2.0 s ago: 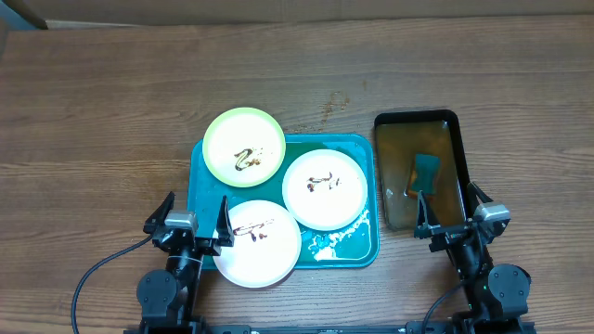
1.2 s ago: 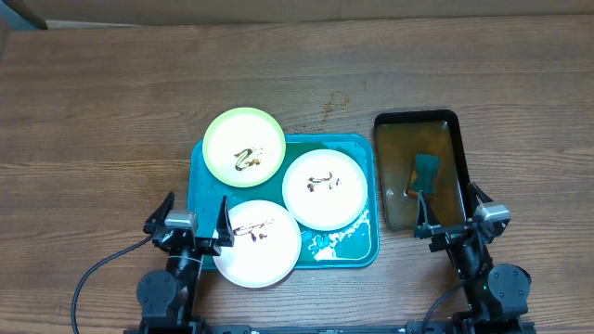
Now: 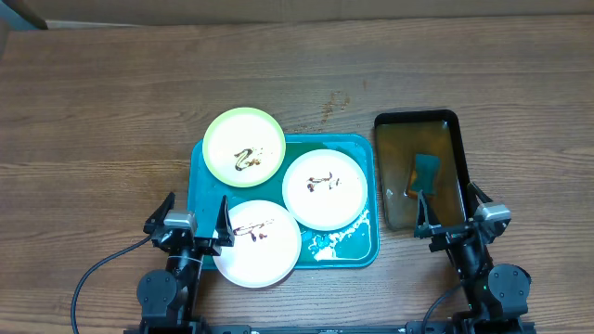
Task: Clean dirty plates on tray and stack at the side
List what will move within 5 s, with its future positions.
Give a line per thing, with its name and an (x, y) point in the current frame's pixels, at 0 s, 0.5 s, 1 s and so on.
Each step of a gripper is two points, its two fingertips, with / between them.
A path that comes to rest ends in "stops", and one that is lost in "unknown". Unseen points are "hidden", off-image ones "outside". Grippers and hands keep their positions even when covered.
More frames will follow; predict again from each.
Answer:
green and yellow sponge: (424, 175) (424, 175) (424, 175) (424, 175) (424, 177) (423, 179) (425, 164) (426, 158) stops
robot's left gripper: (175, 194)/(224, 197) (168, 207)/(218, 207) (160, 189)/(213, 186) (186, 204)/(232, 200) (192, 206)/(237, 200) (193, 207)/(238, 200) (193, 207)/(238, 200) (193, 210)/(238, 203) (190, 233)/(234, 222) (203, 263)/(233, 248) (214, 279)/(229, 268)
robot's right gripper: (422, 193)/(469, 186) (427, 195)/(473, 195) (424, 179)/(473, 186) (417, 147)/(459, 153) (411, 174)/(437, 179) (425, 180)/(425, 180) (430, 160)/(431, 160) (420, 179)/(421, 179) (432, 146)/(433, 146) (433, 156)/(433, 156) (433, 158)/(433, 158)

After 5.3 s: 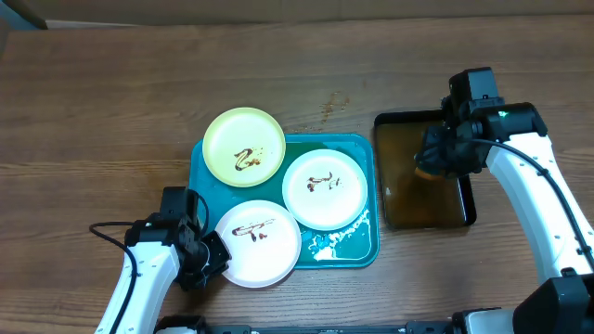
pinkish white plate: (256, 244) (258, 233) (255, 228) (255, 229) (255, 229) (255, 229) (255, 229) (255, 229) (257, 229) (259, 228) (262, 227)
white plate: (325, 189) (329, 186) (331, 185) (331, 185) (331, 185) (331, 185) (331, 185) (331, 185) (331, 185) (332, 183) (332, 179)
green and yellow sponge: (431, 158) (417, 159) (361, 162) (267, 189) (232, 211) (226, 214) (223, 215) (238, 214) (252, 214) (258, 214) (235, 200)
robot's left gripper: (219, 272)/(225, 268) (220, 259)/(220, 259) (217, 250)/(217, 250) (217, 252)/(217, 252) (217, 252)/(217, 252) (217, 252)/(217, 252) (217, 252)/(217, 252) (217, 252)/(217, 252) (217, 252)/(218, 252) (219, 247)/(219, 247) (221, 240)/(221, 240)
robot's right gripper: (433, 161)/(434, 161) (433, 163)/(434, 164) (358, 165)/(358, 165) (264, 194)/(264, 194) (236, 213)/(236, 213) (231, 219)/(232, 218) (229, 220)/(229, 219) (244, 218)/(244, 218) (272, 213)/(272, 213) (267, 224)/(267, 224) (249, 208)/(249, 208)

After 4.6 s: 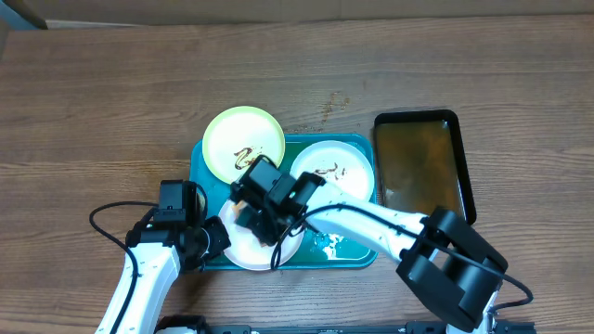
pinkish white plate: (261, 227) (263, 227) (265, 228) (268, 232) (272, 235) (276, 238) (276, 238) (278, 238) (282, 240) (281, 236) (255, 210)
green and yellow sponge: (249, 214) (232, 197) (226, 199) (254, 196) (283, 193) (321, 187) (393, 173) (423, 170) (423, 173) stops
robot's left gripper: (220, 245)/(220, 245) (221, 240)/(221, 240) (222, 240)/(222, 240) (221, 242)/(221, 242) (215, 243)/(229, 238) (214, 239)/(236, 231) (218, 239)/(237, 232) (226, 240)/(250, 236) (237, 245)/(252, 243) (245, 243)/(245, 243) (217, 211)/(217, 211)
robot's right gripper: (261, 226)/(261, 226) (246, 205)/(246, 205) (241, 202)/(241, 201) (266, 199)/(266, 199) (286, 193)/(286, 193) (343, 182)/(344, 182) (415, 176)/(415, 176) (435, 167)/(436, 167) (429, 171)/(430, 171) (420, 182)/(424, 183) (420, 182)/(425, 183)

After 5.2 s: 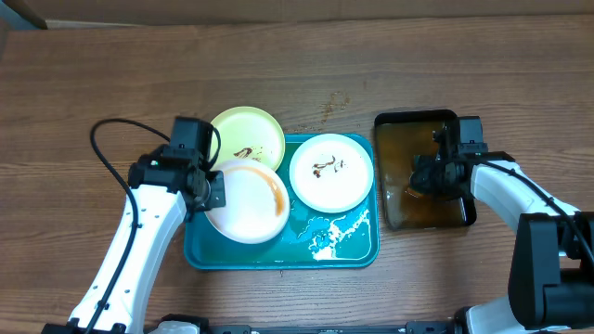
pinkish white plate: (246, 201) (239, 187) (253, 159) (254, 152) (210, 154) (135, 158) (135, 178) stops
white plate: (331, 173) (331, 173) (331, 173) (331, 173) (331, 173) (331, 173) (331, 173) (331, 173) (331, 173) (332, 181) (333, 200)
yellow-green plate: (243, 146) (243, 146) (243, 146) (243, 146) (243, 146) (243, 146) (243, 146) (243, 146) (243, 146) (246, 151) (253, 164)
robot's left gripper: (203, 198)/(203, 198) (198, 179)/(198, 179) (236, 157)/(236, 157) (228, 151)/(228, 151) (180, 146)/(180, 146) (88, 174)/(88, 174) (92, 193)/(106, 180) (158, 102)/(191, 101) (199, 106)/(230, 114) (214, 125)/(223, 127) (222, 153)/(222, 153)

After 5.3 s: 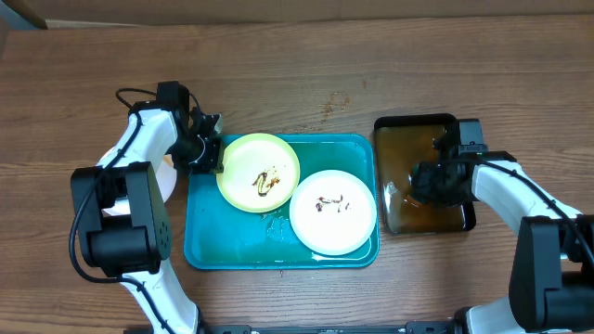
yellow-green plate: (258, 173) (253, 175) (259, 178) (259, 177) (257, 178) (256, 180) (255, 185) (252, 187) (229, 166) (229, 185) (242, 185)
green and yellow sponge: (420, 185) (417, 163) (317, 159) (247, 191) (254, 189) (265, 185) (280, 170) (328, 147) (410, 156) (408, 158) (391, 159)
robot's left gripper: (221, 171)/(221, 171) (214, 177)/(214, 177) (220, 179)/(220, 179) (221, 178)/(221, 178) (215, 182)/(215, 182) (215, 193)/(215, 193) (215, 194)/(215, 194) (212, 191)/(212, 191) (190, 167)/(190, 167) (193, 177)/(193, 177) (204, 175)/(204, 175)
robot's right gripper: (422, 193)/(423, 194) (413, 172)/(414, 172) (311, 166)/(311, 165) (253, 196)/(254, 196) (258, 196)/(258, 196) (273, 182)/(273, 182) (287, 167)/(287, 167) (336, 151)/(336, 151) (415, 160)/(415, 160) (414, 162)/(414, 162) (390, 163)/(390, 163)

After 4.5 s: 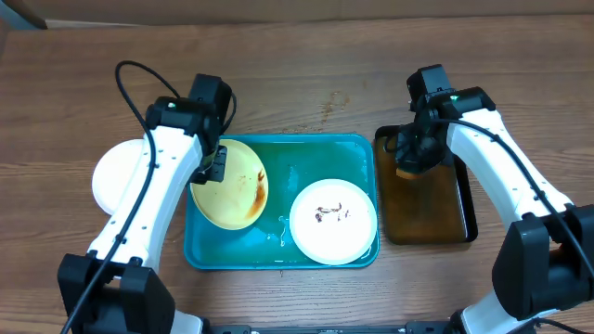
white plate: (333, 222) (333, 222) (333, 222) (333, 222) (333, 222) (341, 223) (347, 224) (347, 224) (343, 226) (336, 231) (332, 234)
yellow-green plate: (229, 185) (242, 185) (246, 188) (246, 192) (250, 195) (266, 184) (277, 174) (278, 173) (274, 175) (268, 178) (265, 180)
green and yellow sponge: (408, 158) (391, 159) (293, 161) (261, 186) (272, 188) (290, 185) (300, 181) (301, 180) (298, 179) (295, 177) (292, 175)
robot's left gripper: (193, 177)/(193, 177) (204, 175)/(204, 175) (208, 179)/(208, 179) (209, 181)/(209, 181) (212, 179)/(212, 179) (205, 189)/(205, 189) (213, 174)/(225, 175) (236, 157)/(250, 157) (246, 174)/(247, 174) (228, 185)/(229, 185) (225, 187)/(225, 187)
robot's right gripper: (414, 162)/(414, 162) (390, 163)/(390, 163) (294, 167)/(295, 167) (267, 190)/(267, 190) (280, 195)/(280, 194) (299, 185)/(300, 185) (310, 179)/(310, 179) (310, 178)/(310, 178) (310, 178)/(311, 178) (305, 172)/(306, 172) (298, 177)/(298, 177)

